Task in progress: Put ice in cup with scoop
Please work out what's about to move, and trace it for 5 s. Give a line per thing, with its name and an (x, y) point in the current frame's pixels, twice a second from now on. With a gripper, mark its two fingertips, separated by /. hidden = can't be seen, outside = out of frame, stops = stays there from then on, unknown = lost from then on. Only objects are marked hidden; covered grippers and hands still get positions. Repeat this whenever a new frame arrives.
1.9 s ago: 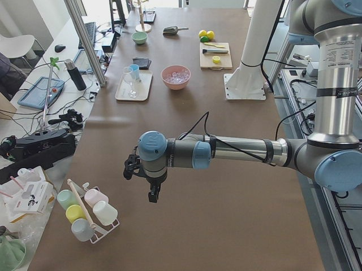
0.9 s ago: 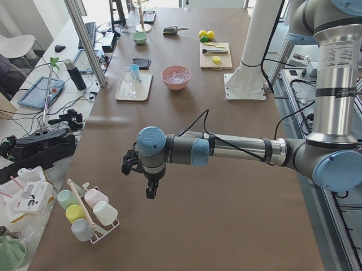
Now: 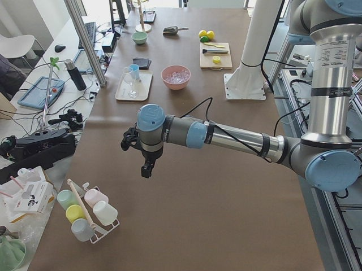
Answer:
robot's left gripper: (149, 175)/(157, 157) (142, 172)/(154, 156) (135, 174)/(150, 163) (142, 164)/(158, 158) (154, 147)/(169, 145) (162, 131)/(176, 131) (165, 120)/(179, 121) (167, 107)/(181, 109) (167, 99)/(181, 101) (165, 94)/(178, 95) (165, 92)/(178, 93)
robot's right gripper: (187, 12)/(189, 7) (184, 20)/(186, 15) (183, 26)/(185, 21) (184, 32)/(186, 27) (185, 35)/(187, 31) (185, 36)/(187, 33) (186, 36)/(186, 35) (187, 33)/(187, 32) (186, 26)/(185, 25) (187, 23)/(186, 22) (184, 18)/(182, 17)

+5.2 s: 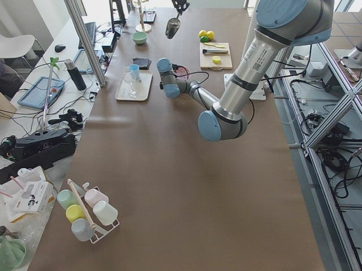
metal scoop: (173, 27) (173, 35) (172, 43) (173, 50) (176, 54) (178, 57) (177, 61) (176, 64) (175, 66) (174, 68) (173, 69)
robot's left gripper: (167, 92)/(180, 92) (169, 92)/(182, 92) (170, 92)/(182, 92) (171, 93)/(183, 93) (177, 92)/(190, 92) (178, 92)/(191, 92) (175, 92)/(188, 92) (173, 91)/(186, 90) stops
robot's right gripper: (182, 19)/(180, 18) (182, 25)/(179, 24) (177, 30)/(175, 30) (178, 35)/(175, 35) (180, 39)/(177, 39) (182, 43)/(179, 43) (181, 46)/(179, 46) (179, 50)/(176, 50) (178, 53)/(175, 53) (179, 54)/(176, 54) (179, 59)/(176, 58)

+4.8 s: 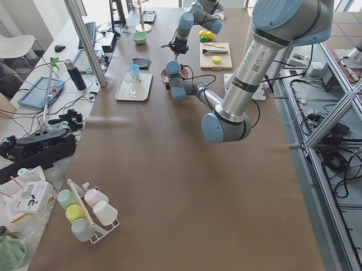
metal scoop: (173, 69) (173, 70) (172, 71) (172, 71) (172, 71) (172, 71) (172, 70) (171, 68) (170, 63) (168, 59) (158, 53)
clear ice cube: (165, 78) (158, 90) (156, 94) stops
clear ice cube: hidden (165, 80) (165, 84) (166, 91) (166, 97) stops
clear ice cube: hidden hidden hidden hidden (163, 82) (159, 92) (158, 96) stops
robot's right gripper: (179, 57)/(176, 57) (179, 60)/(177, 59) (181, 62)/(178, 61) (181, 63)/(179, 62) (181, 63)/(178, 62) (181, 65)/(179, 64) (181, 62)/(178, 62) (181, 61)/(178, 60) (181, 59)/(178, 59) (178, 56)/(176, 56) (170, 50)/(168, 50)

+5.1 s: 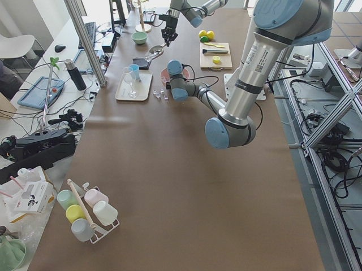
metal scoop: (156, 52) (147, 51) (142, 50) (143, 52) (143, 54) (141, 47) (148, 33) (161, 23) (168, 22) (170, 24) (170, 27)
robot's left gripper: (172, 91)/(185, 91) (175, 92)/(188, 92) (172, 94)/(186, 92) (167, 101)/(181, 96) (154, 119)/(165, 109) (142, 144)/(151, 129) (150, 186)/(154, 166) (158, 206)/(162, 184) (161, 204)/(164, 182) (162, 195)/(166, 173) (160, 193)/(164, 172)
robot's right gripper: (168, 49)/(166, 49) (159, 46)/(158, 45) (156, 48)/(154, 46) (156, 50)/(155, 49) (157, 48)/(155, 47) (155, 42)/(153, 41) (162, 28)/(161, 27) (175, 20)/(175, 19) (182, 21)/(182, 19) (183, 24)/(183, 23) (183, 30)/(183, 29)

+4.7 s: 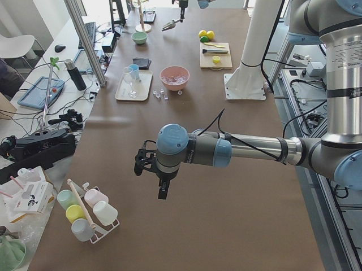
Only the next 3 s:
robot's left gripper: (162, 194)/(165, 173) (160, 192)/(164, 171) (159, 190)/(163, 169) (159, 188)/(163, 167) stops
robot's right gripper: (183, 27)/(183, 26) (183, 31)/(183, 30) (183, 32)/(184, 29) (184, 29)/(184, 25) (184, 16)/(184, 12) (187, 9)/(187, 5) (189, 8)/(188, 4)

